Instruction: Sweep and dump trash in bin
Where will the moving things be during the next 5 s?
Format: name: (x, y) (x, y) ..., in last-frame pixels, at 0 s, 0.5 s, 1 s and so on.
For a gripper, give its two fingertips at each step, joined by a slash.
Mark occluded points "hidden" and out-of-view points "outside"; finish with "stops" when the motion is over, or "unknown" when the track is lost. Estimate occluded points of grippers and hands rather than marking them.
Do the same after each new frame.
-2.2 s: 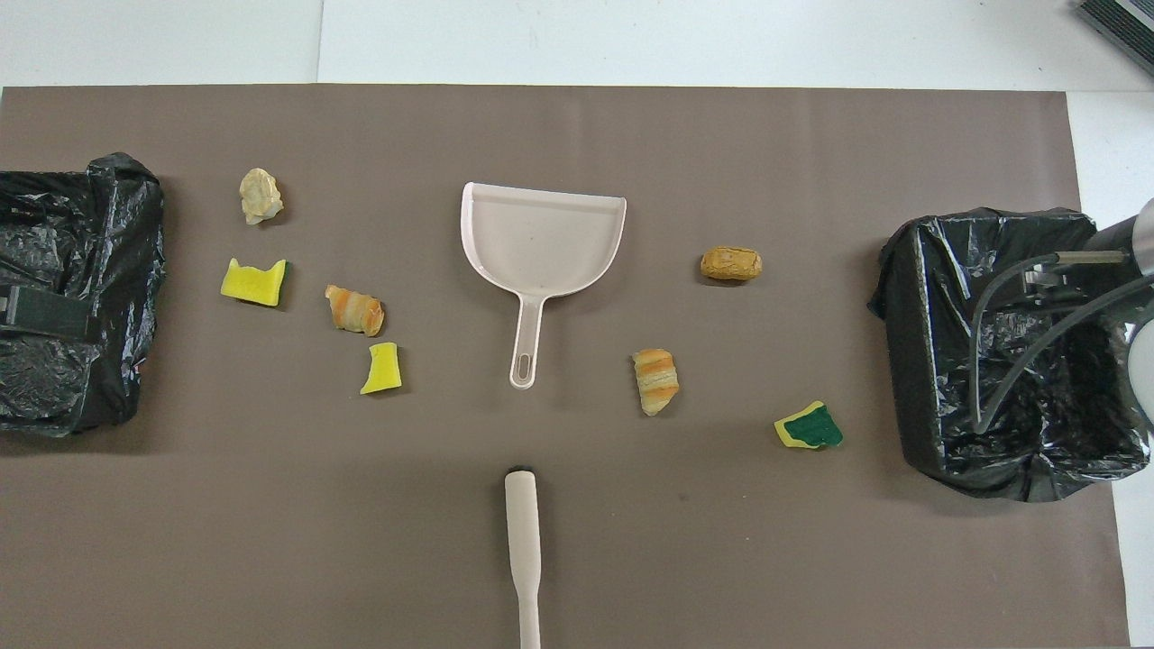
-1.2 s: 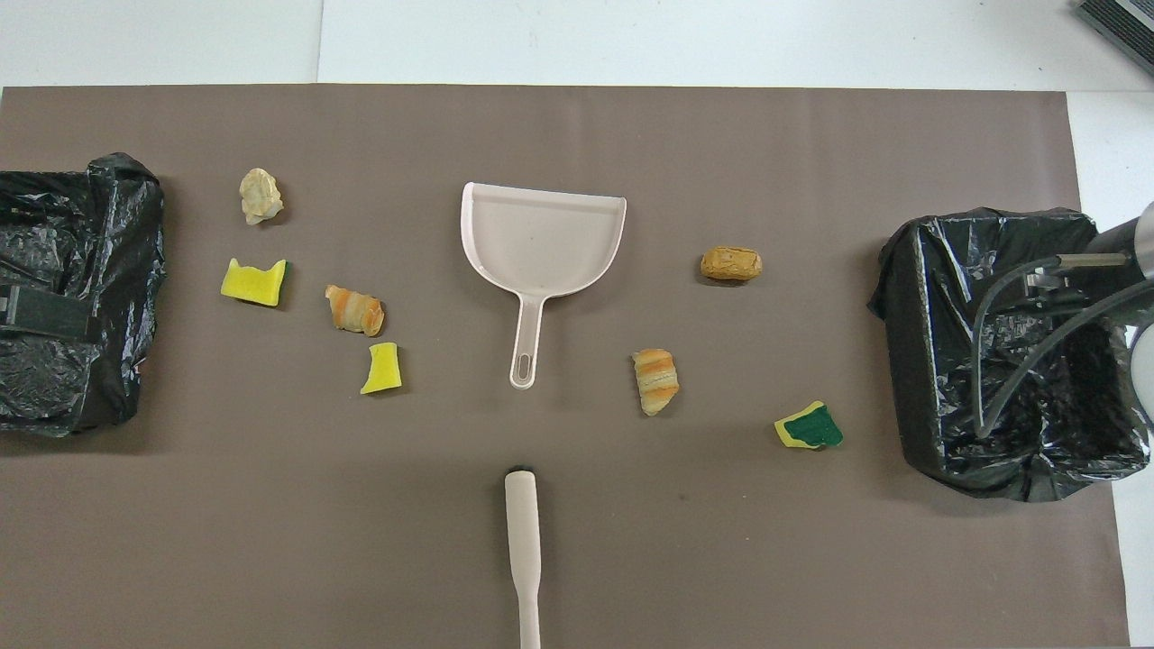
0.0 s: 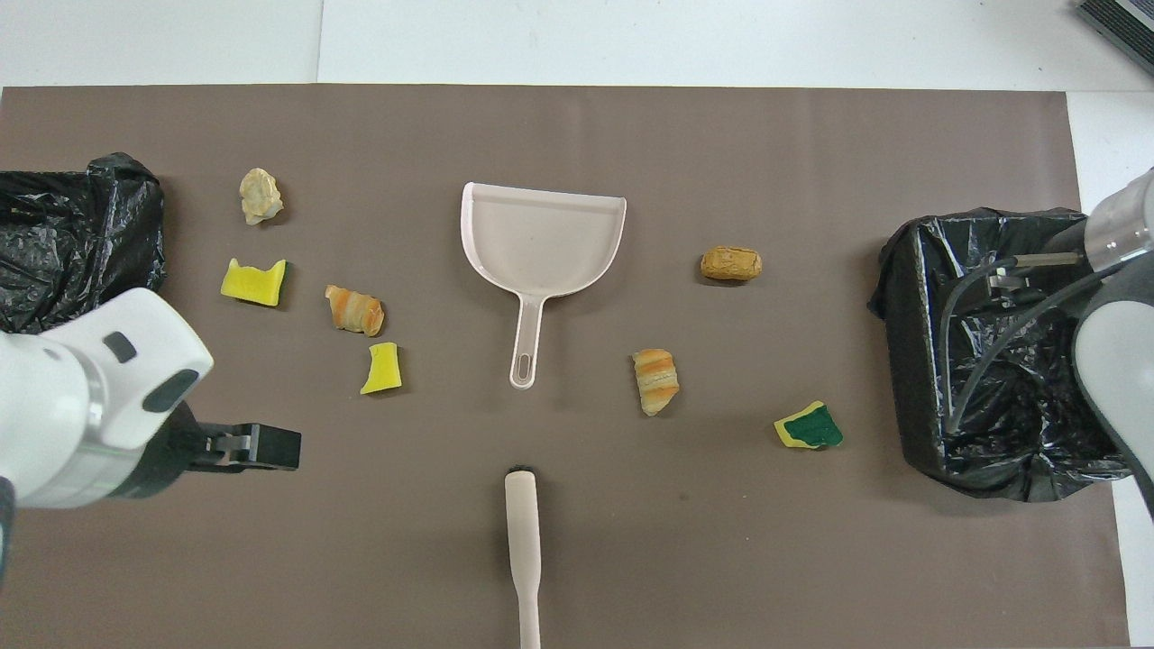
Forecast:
beige hand brush: (525, 575) (525, 575) (525, 575) (525, 575) (525, 575) (525, 575) (527, 574) (519, 555) (441, 496) (300, 419) (148, 343)
robot's left gripper: (283, 452)/(185, 456) (471, 527)/(382, 534) (563, 585)/(488, 596) (562, 617)/(490, 627) (571, 642)/(499, 647) (573, 638)/(503, 644) (559, 639)/(517, 642) (539, 621)/(519, 623) (477, 565)/(455, 569) (314, 490)/(288, 495) (149, 423)/(123, 424)
robot's right gripper: (1039, 311)/(948, 312) (922, 286)/(843, 295) (810, 274)/(736, 280) (798, 278)/(725, 284) (797, 282)/(725, 288) (797, 282)/(725, 288) (797, 282)/(725, 288) (794, 281)/(722, 287) (740, 280)/(667, 282) (621, 321)/(552, 315) (547, 326)/(480, 326)

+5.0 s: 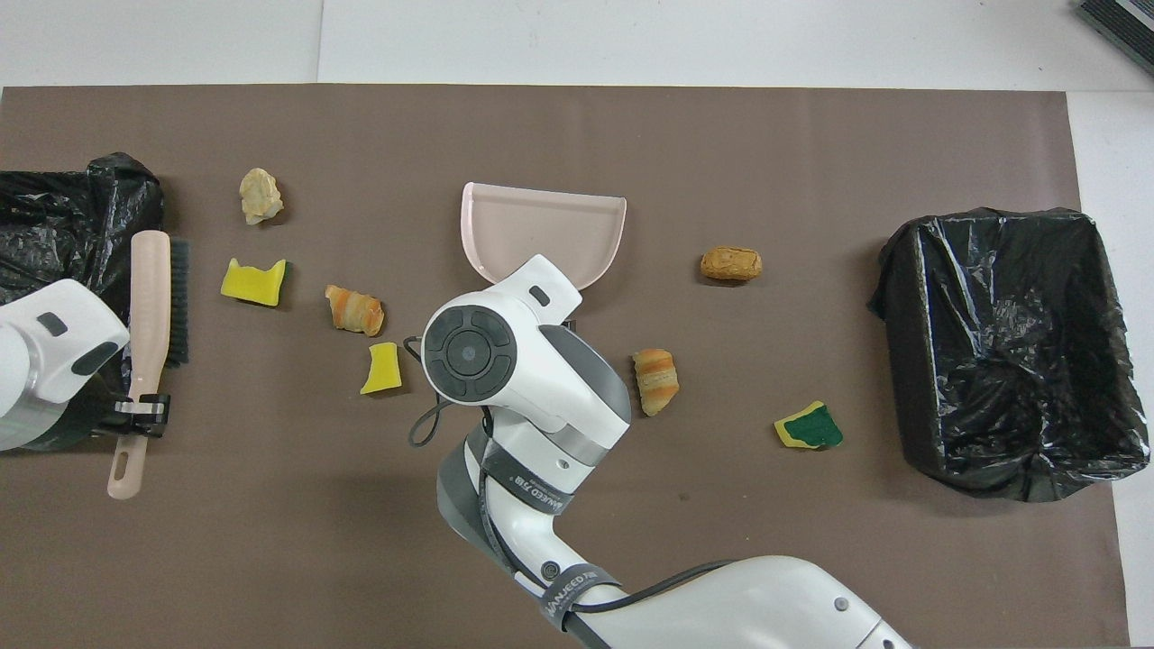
pale pink dustpan: (543, 252) (543, 252) (543, 252) (543, 252) (549, 239) (559, 221) (567, 258) (569, 305) (557, 328) (548, 334) (546, 335)
beige hand brush: (148, 346) (151, 297) (142, 271) (153, 265) (201, 283) (263, 311) (287, 330) (197, 262) (232, 255) (290, 291) (368, 344)
pale pastry piece: (260, 195) (260, 195) (260, 195) (260, 195) (261, 195) (263, 195) (263, 197) (263, 197) (270, 197) (321, 227) (398, 274)
larger yellow sponge piece: (254, 281) (254, 281) (254, 281) (254, 281) (276, 283) (308, 285) (361, 296) (361, 296) (361, 296) (366, 302) (411, 331)
orange croissant piece: (355, 310) (355, 310) (355, 310) (355, 310) (357, 309) (360, 308) (400, 315) (400, 315) (400, 315) (405, 318) (450, 340)
robot's left gripper: (154, 429)/(127, 430) (157, 366)/(133, 365) (143, 339)/(118, 339) (149, 324)/(125, 323) (190, 338)/(169, 337) (276, 372)/(255, 372) (293, 391)/(271, 392) (207, 321)/(185, 324) (239, 309)/(219, 311) (306, 348)/(286, 347) (365, 411)/(345, 410)
robot's right gripper: (549, 325)/(481, 324) (541, 330)/(491, 330) (547, 332)/(508, 331) (544, 329)/(513, 329) (544, 321)/(521, 322) (600, 287)/(578, 296) (650, 289)/(637, 308) (656, 306)/(652, 328) (639, 323)/(638, 346) stops

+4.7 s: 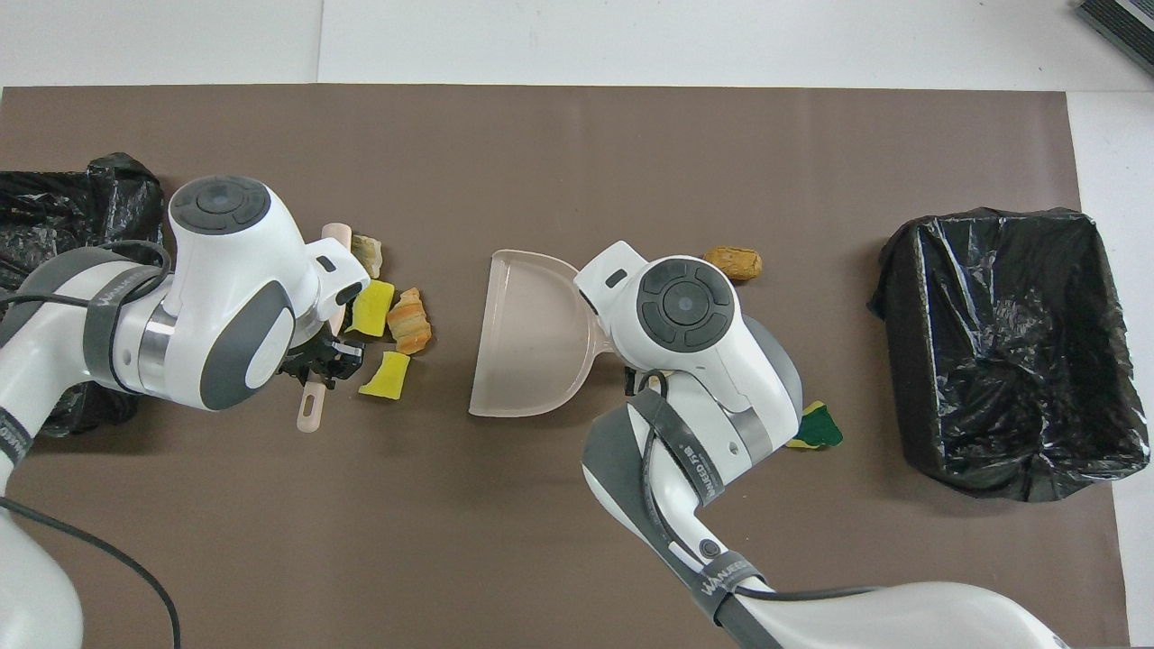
beige hand brush: (326, 321) (407, 366) (451, 383) (399, 400) (380, 448) (409, 464) (444, 427) (475, 410) (428, 379) (446, 388) (479, 400)
pale pastry piece: (361, 254) (435, 294) (481, 314) (494, 317) (494, 317) (494, 317) (494, 317) (504, 316) (519, 319) (520, 320) (532, 300)
larger yellow sponge piece: (371, 308) (450, 353) (493, 370) (502, 370) (501, 370) (501, 370) (501, 370) (521, 363) (537, 366) (522, 369) (549, 341)
orange croissant piece: (409, 321) (489, 359) (534, 374) (545, 375) (545, 375) (545, 375) (545, 375) (559, 377) (575, 378) (560, 382) (564, 371)
smaller yellow sponge piece: (386, 377) hidden hidden (435, 391) (435, 391) (433, 388) (456, 360) (490, 350) (483, 332) (487, 335) (515, 325)
robot's left gripper: (328, 380)/(308, 378) (411, 430)/(391, 429) (472, 450)/(452, 451) (403, 452)/(381, 455) (395, 510)/(376, 518) (456, 514)/(438, 523) (478, 477)/(460, 486) (512, 464)/(493, 470) (435, 437)/(416, 440) (451, 442)/(433, 444) (498, 463)/(479, 463)
robot's right gripper: (633, 329)/(631, 351) (633, 329)/(632, 352) (634, 330)/(632, 352) (634, 330)/(632, 352) (634, 330)/(632, 352) (634, 330)/(632, 352) (634, 330)/(632, 353) (640, 329)/(640, 352) (660, 327)/(661, 349) (635, 333)/(636, 356) (640, 329)/(640, 351)

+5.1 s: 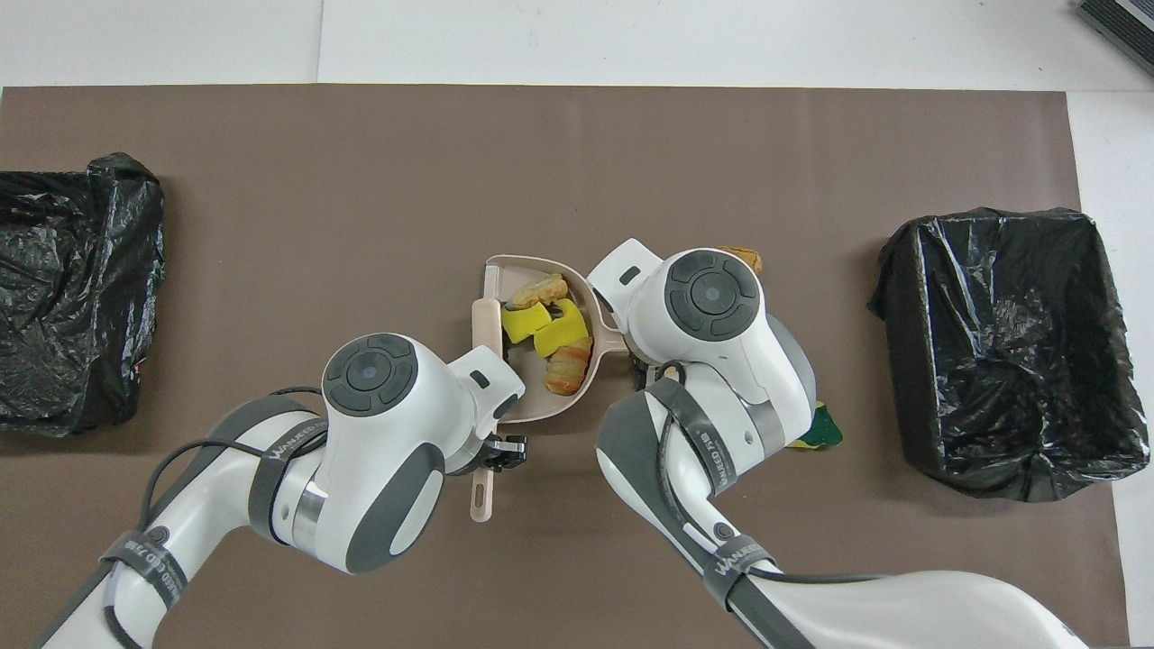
pale pink dustpan: (548, 337) (550, 328) (560, 312) (664, 269) (844, 247) (999, 272) (1087, 334) (1123, 368) (1149, 357) (1115, 332) (987, 294)
beige hand brush: (487, 402) (442, 385) (370, 378) (425, 441) (511, 483) (516, 503) stops
pale pastry piece: (537, 292) (541, 281) (550, 262) (655, 219) (829, 191) (981, 215) (1049, 277) (1034, 343) (995, 394) (979, 391) (979, 391)
larger yellow sponge piece: (561, 330) (558, 319) (569, 301) (671, 262) (844, 238) (999, 263) (1067, 327) (1052, 364) (1023, 370) (1006, 380) (1006, 380)
orange croissant piece: (568, 366) (571, 357) (583, 339) (686, 303) (859, 283) (1015, 310) (1086, 370) (1054, 361) (992, 281) (992, 281) hidden
smaller yellow sponge piece: (525, 321) (518, 308) (529, 289) (630, 246) (800, 222) (952, 247) (1019, 305) (1019, 336) (1024, 329) (1024, 330) hidden
robot's left gripper: (496, 461)/(477, 461) (453, 445)/(433, 446) (375, 447)/(353, 449) (438, 511)/(416, 512) (527, 544)/(506, 545) (527, 561)/(508, 562) (532, 556)/(512, 557) (531, 555)/(511, 556) (547, 549)/(492, 552) (510, 467)/(438, 482) (322, 372)/(242, 389)
robot's right gripper: (638, 327)/(637, 350) (644, 318)/(643, 341) (656, 297)/(656, 320) (776, 257)/(776, 281) (974, 228)/(974, 254) (1142, 245)/(1144, 273) outside outside outside outside (1129, 282)/(1125, 313)

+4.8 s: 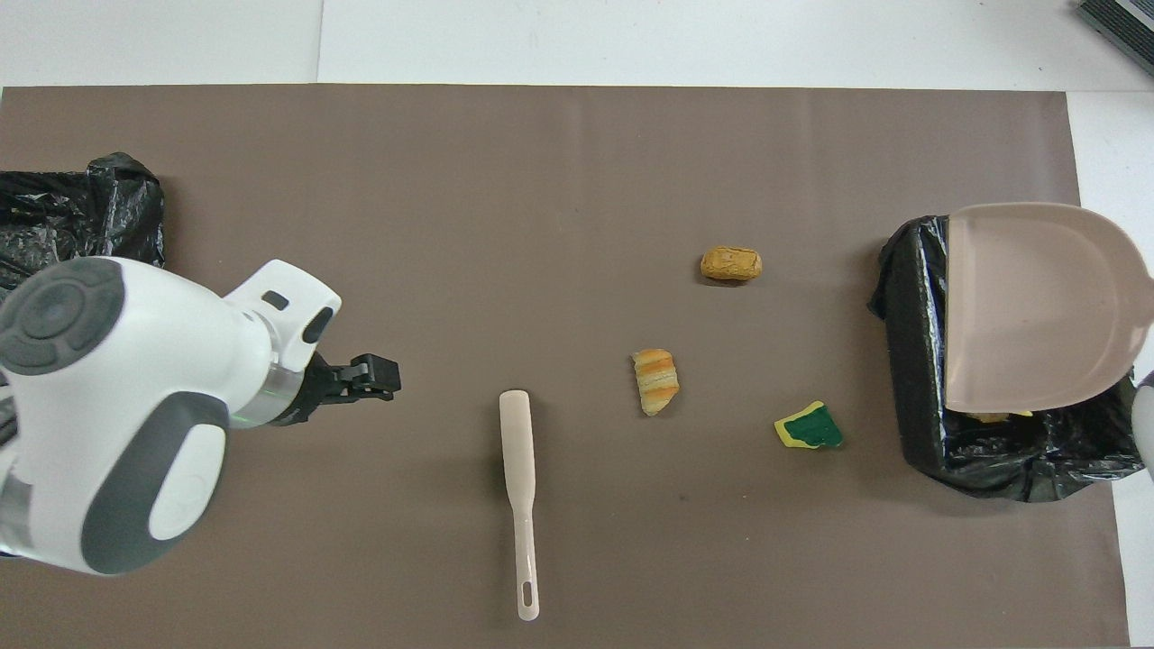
pale pink dustpan: (1053, 306) (870, 272) (743, 229) (625, 220) (515, 244) (508, 251) stops
robot's left gripper: (389, 391)/(311, 412) (221, 346)/(136, 357) (132, 326)/(31, 334) (104, 302)/outside (104, 308)/outside (204, 290)/(106, 301) (348, 262)/(265, 283) (445, 275)/(369, 287) (519, 304)/(450, 314) (549, 339)/(484, 347) (542, 346)/(490, 352)
robot's right gripper: outside (988, 292)/(976, 319) (822, 288)/(802, 304) (666, 296)/(643, 305) (532, 321)/(509, 324) (545, 312)/(489, 318) (546, 398)/(472, 406) (555, 495)/(484, 501) (557, 530)/(498, 534) (549, 532)/(505, 535) (534, 532)/(516, 533)

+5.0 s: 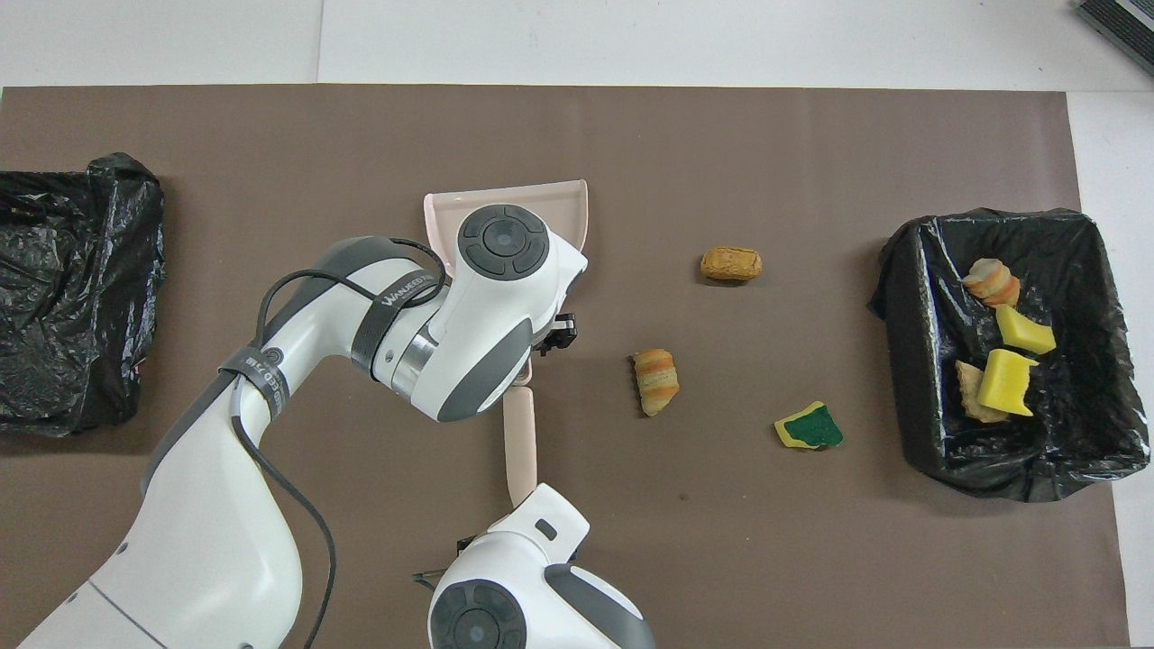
pale pink dustpan: (508, 251) (498, 249) (497, 236) (470, 281) (447, 325) (462, 347) (467, 334) (471, 336) (474, 338) (489, 351) (500, 362)
beige hand brush: (523, 496) (591, 473) (683, 460) (755, 479) (823, 495) (834, 480) (823, 441) (862, 475) (880, 501) (826, 469) (756, 431)
green and yellow sponge piece: (810, 427) (810, 427) (810, 427) (824, 433) (837, 438) (843, 431) (824, 420) (824, 420) (824, 420) (776, 398) (711, 385)
robot's left gripper: (539, 347)/(493, 352) (514, 347)/(491, 349) (481, 330)/(458, 326) (395, 341)/(380, 322) (309, 371)/(301, 349) (325, 381)/(322, 358) (334, 365)/(330, 341) (339, 373)/(334, 349) (331, 362)/(330, 338) (346, 344)/(349, 320) (370, 376)/(370, 353)
robot's right gripper: (535, 531)/(517, 532) (606, 505)/(587, 506) (689, 492)/(669, 490) (766, 518)/(747, 512) (821, 536)/(802, 529) (835, 525)/(814, 519) (813, 467)/(791, 463) (861, 499)/(839, 495) (899, 560)/(877, 556) (847, 517)/(827, 514) (736, 472)/(717, 470)

